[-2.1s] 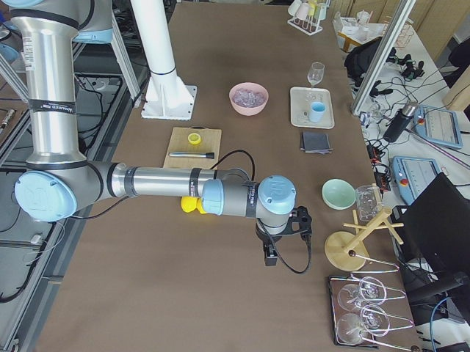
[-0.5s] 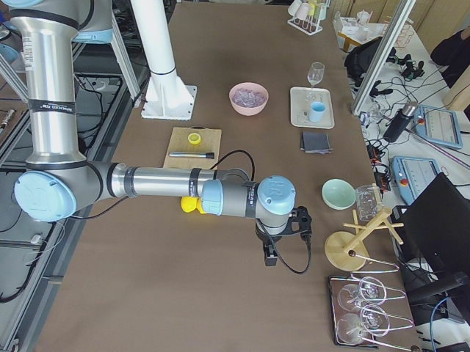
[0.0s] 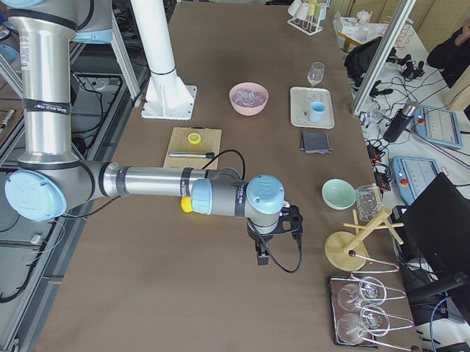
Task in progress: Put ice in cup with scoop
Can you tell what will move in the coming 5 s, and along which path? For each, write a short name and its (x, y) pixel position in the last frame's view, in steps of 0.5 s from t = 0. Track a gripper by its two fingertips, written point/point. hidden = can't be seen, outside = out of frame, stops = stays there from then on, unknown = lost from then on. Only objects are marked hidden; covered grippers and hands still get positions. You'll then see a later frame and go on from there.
metal scoop: (269, 207) (269, 207) (269, 207) (269, 207) (269, 207) (269, 207) (269, 206) (273, 200) (276, 195) (289, 169) (282, 148)
robot's left gripper: outside/(267, 6) (269, 10)/(263, 16) (265, 42)/(253, 45) (262, 62)/(248, 63) (258, 75)/(244, 74) (258, 83)/(243, 82) (260, 87)/(245, 86) stops
robot's right gripper: (258, 230)/(261, 257) (267, 218)/(269, 243) (272, 193)/(271, 214) (265, 196)/(265, 217) (256, 194)/(255, 214) (246, 193)/(246, 213) (243, 194)/(243, 213) (240, 205)/(240, 210) (244, 198)/(244, 203) (258, 179)/(259, 183) (271, 166)/(275, 169)

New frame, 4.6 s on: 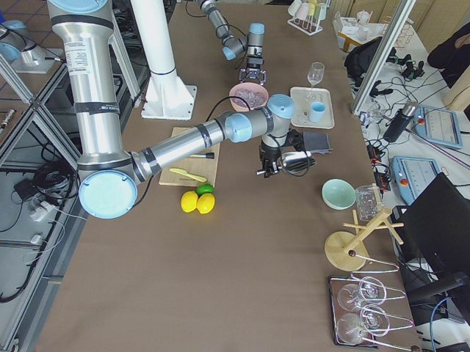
metal scoop: (292, 163) (279, 144) (266, 125) (254, 108) (254, 102) (254, 95) (253, 97) (251, 98) (250, 100) stops
robot's right gripper: (262, 175)/(264, 179) (272, 164)/(276, 167) (268, 151)/(273, 151) (253, 128)/(258, 128) (253, 111)/(258, 111) (256, 104)/(260, 105) (250, 104)/(255, 105) (249, 105)/(253, 105) (250, 105)/(254, 106) (251, 107)/(255, 107) (249, 114)/(254, 114)

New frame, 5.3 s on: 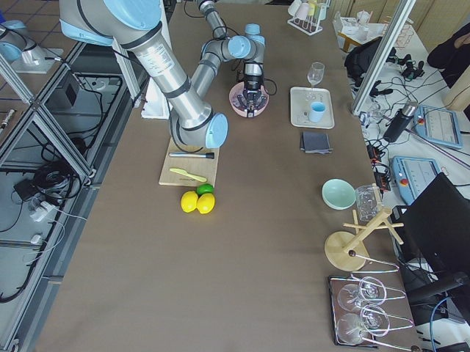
metal scoop: (250, 103) (250, 102) (250, 101) (251, 100) (252, 99) (252, 100) (251, 101) (255, 103) (266, 107) (277, 110) (289, 108)
robot's left gripper: (258, 91)/(243, 91) (258, 91)/(243, 91) (258, 91)/(243, 91) (258, 92)/(243, 91) (258, 92)/(243, 92) (258, 92)/(243, 92) (258, 92)/(243, 92) (259, 92)/(243, 92) (262, 87)/(247, 88) (263, 76)/(248, 77) (273, 56)/(260, 60)
robot's right gripper: (248, 117)/(252, 118) (247, 120)/(252, 120) (249, 117)/(253, 118) (248, 119)/(252, 119) (250, 119)/(254, 119) (251, 116)/(255, 116) (250, 117)/(254, 117) (244, 114)/(248, 114) (250, 115)/(254, 115) (255, 128)/(259, 130) (265, 120)/(268, 123)

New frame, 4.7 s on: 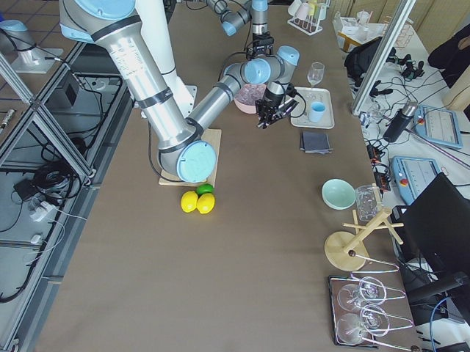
metal scoop: (282, 112) (295, 104) (303, 99) (309, 95) (310, 94) (311, 96) (310, 99) (309, 100) stops
robot's left gripper: (266, 68)/(252, 70) (277, 46)/(266, 51) (275, 30)/(266, 36) (267, 10)/(262, 17) outside/(260, 4) stops
robot's right gripper: (259, 126)/(262, 129) (272, 113)/(274, 115) (284, 104)/(287, 107) (289, 98)/(291, 101) (290, 98)/(293, 101) (291, 100)/(294, 103) (292, 102)/(295, 105) (291, 102)/(294, 105) (290, 102)/(293, 105) (290, 103)/(293, 106) (287, 107)/(290, 109)

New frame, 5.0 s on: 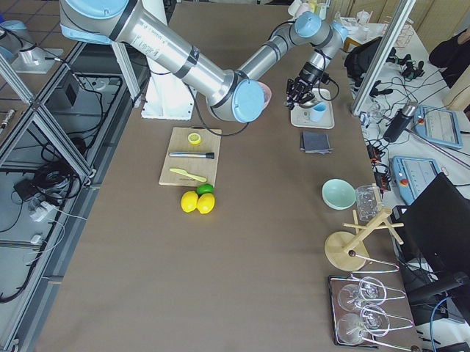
metal scoop: (306, 101) (296, 115) (286, 128) (281, 151) (278, 176) (276, 194) (274, 208) (272, 211) (269, 214) stops
robot's right gripper: (287, 107)/(290, 109) (272, 124)/(275, 127) (254, 141)/(256, 145) (247, 161)/(248, 165) (247, 177)/(246, 181) (247, 196)/(246, 201) (243, 203)/(242, 207) (239, 206)/(238, 211) (240, 205)/(238, 210) (250, 191)/(246, 208) (269, 187)/(264, 209)

